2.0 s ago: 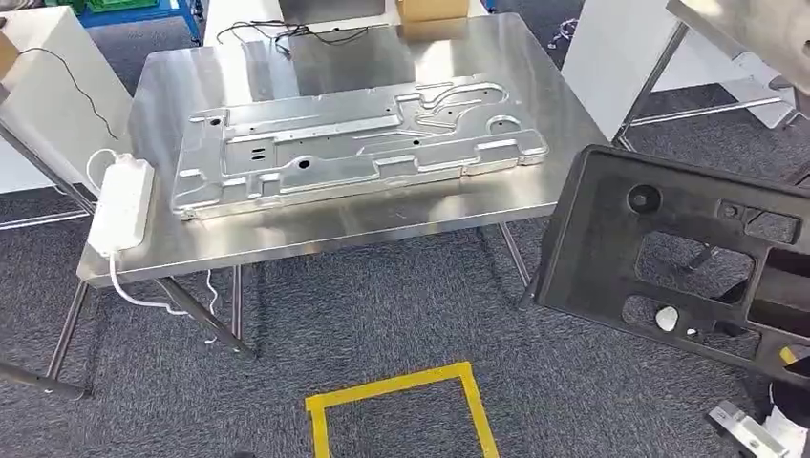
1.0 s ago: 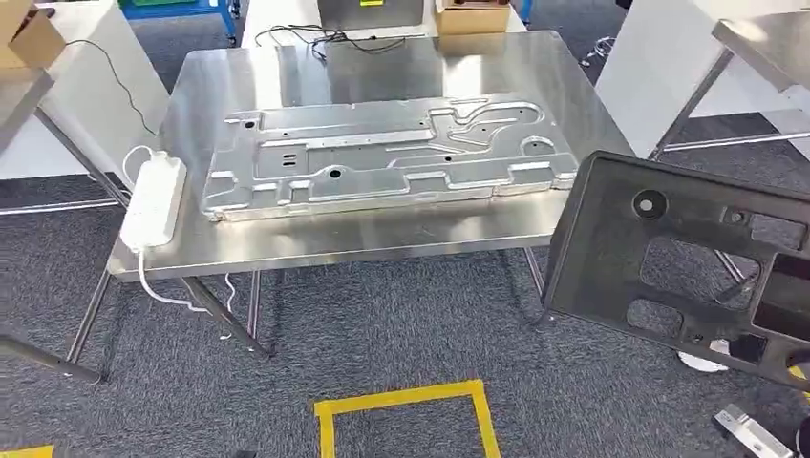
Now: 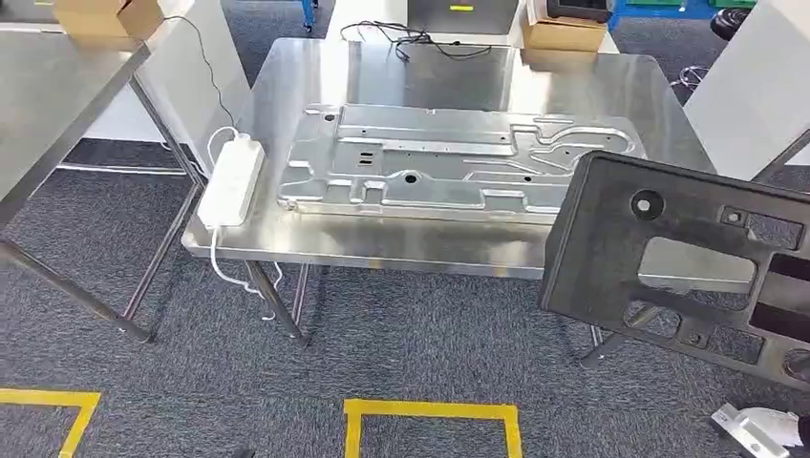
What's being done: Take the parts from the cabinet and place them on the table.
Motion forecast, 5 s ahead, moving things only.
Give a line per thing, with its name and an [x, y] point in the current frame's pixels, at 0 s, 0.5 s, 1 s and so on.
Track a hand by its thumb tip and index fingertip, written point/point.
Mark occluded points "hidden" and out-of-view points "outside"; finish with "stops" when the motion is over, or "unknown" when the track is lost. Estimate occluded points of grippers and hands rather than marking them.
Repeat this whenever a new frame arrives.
black plastic panel: [785, 287] [805, 258] [797, 146] hidden hidden [668, 166] [642, 172] [622, 177] [624, 181] [607, 185] [607, 187]
right robot hand: outside outside outside outside outside [671, 181]/[687, 157] [643, 185]/[657, 162] [621, 189]/[633, 166] [621, 192]/[634, 168] [606, 195]/[616, 172] [606, 197]/[616, 175]

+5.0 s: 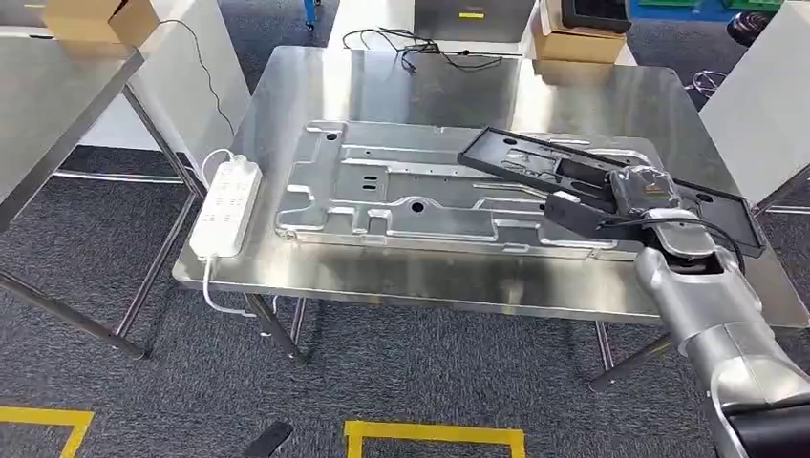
black plastic panel: [607, 187] [604, 180] [594, 193] [587, 196] [586, 195] [588, 197] [595, 199] [584, 184] [577, 167] [576, 148] [575, 128]
right robot hand: [606, 197]/[616, 175] [602, 190]/[613, 166] [599, 190]/[613, 162] [590, 184]/[606, 152] [584, 175]/[614, 131] [602, 195]/[683, 106] [641, 334]/[777, 235] [642, 358]/[781, 261] [646, 373]/[787, 278] [653, 374]/[796, 280] [659, 377]/[804, 286]

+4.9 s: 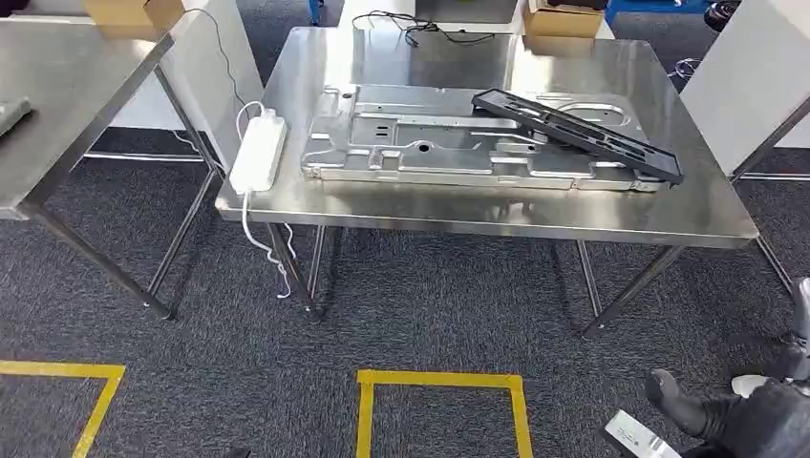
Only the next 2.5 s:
black plastic panel: [576, 133] [571, 111] [566, 89] [561, 67] [560, 55] [529, 45]
right robot hand: [658, 376]/[804, 281] [661, 382]/[804, 305] [664, 388]/[805, 330] [667, 393]/[805, 354] [676, 391]/[807, 326] [681, 390]/[808, 343]

